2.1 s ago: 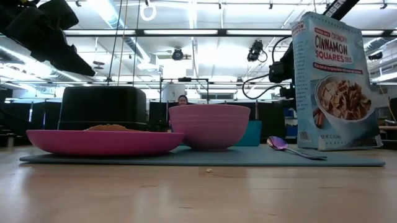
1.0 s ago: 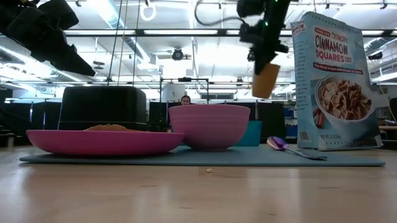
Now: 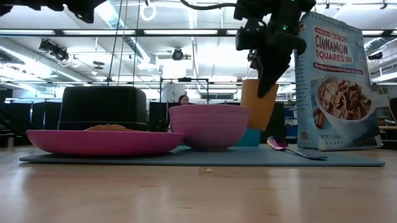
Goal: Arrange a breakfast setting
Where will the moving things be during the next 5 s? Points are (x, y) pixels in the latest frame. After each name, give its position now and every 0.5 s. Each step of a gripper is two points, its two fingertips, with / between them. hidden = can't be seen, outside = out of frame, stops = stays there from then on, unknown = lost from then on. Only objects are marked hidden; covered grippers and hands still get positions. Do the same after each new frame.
orange cup: (258, 105) (258, 118) (255, 113) (255, 118) (256, 123) stops
robot's left gripper: outside (129, 14)/(120, 4) (137, 14)/(130, 6) (139, 18)/(132, 9) (143, 24)/(138, 17) (142, 19)/(139, 11) (135, 25)/(130, 17) (136, 27)/(130, 19) (137, 24)/(131, 15) (135, 13)/(129, 3) (130, 4)/outside
robot's right gripper: (259, 97)/(258, 97) (261, 111)/(260, 111) (261, 104)/(260, 104) (259, 115)/(258, 115) (259, 102)/(255, 103) (232, 61)/(233, 62) (256, 77)/(253, 80) (263, 102)/(257, 102) (262, 100)/(257, 101) (259, 99)/(254, 99) (214, 70)/(217, 70)

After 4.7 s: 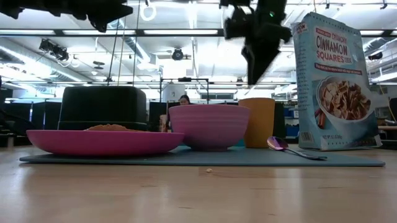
red apple: hidden hidden hidden hidden hidden hidden hidden (159, 83) (156, 105) (152, 123) (148, 124)
robot's left gripper: (133, 11)/(127, 0) (123, 5)/outside (119, 11)/(111, 0) (119, 11)/(111, 0) (119, 11)/(111, 0) (119, 11)/outside (120, 12)/(112, 2) outside (114, 1)/outside stops
robot's right gripper: (253, 87)/(250, 88) (202, 93)/(208, 92) (202, 120)/(207, 120) (204, 131)/(207, 131) (202, 132)/(204, 132) (200, 123)/(200, 123) (193, 80)/(193, 80) (167, 73)/(167, 72) (168, 104)/(167, 103) (166, 109)/(165, 108) (164, 104)/(159, 100)

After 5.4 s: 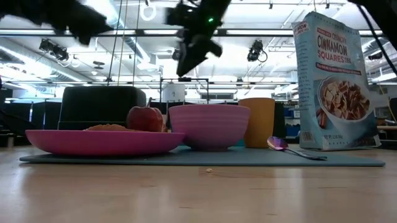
robot's left gripper: (114, 24)/(107, 14) (118, 71)/(115, 66) (120, 101)/(112, 97) (137, 109)/(134, 108) (143, 105)/(141, 104) (129, 11)/(128, 9) (102, 11)/(102, 11) (97, 19)/(97, 19) (97, 35)/(97, 35) (98, 42)/(98, 42) (88, 26)/(88, 26)
robot's right gripper: (177, 78)/(175, 76) (206, 23)/(205, 23) (232, 8)/(230, 11) (234, 14)/(232, 18) (225, 10)/(223, 13) outside outside outside (335, 16)/(335, 16) (338, 28)/(338, 28) (339, 37)/(337, 38)

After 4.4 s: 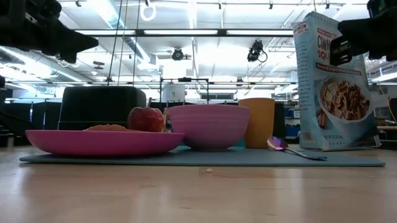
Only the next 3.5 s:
robot's left gripper: (98, 44)/(98, 43) (93, 30)/(93, 30) (88, 35)/(88, 35) stops
robot's right gripper: (339, 26)/(339, 26) (338, 32)/(338, 32) (326, 51)/(325, 52) (324, 53)/(322, 55) stops

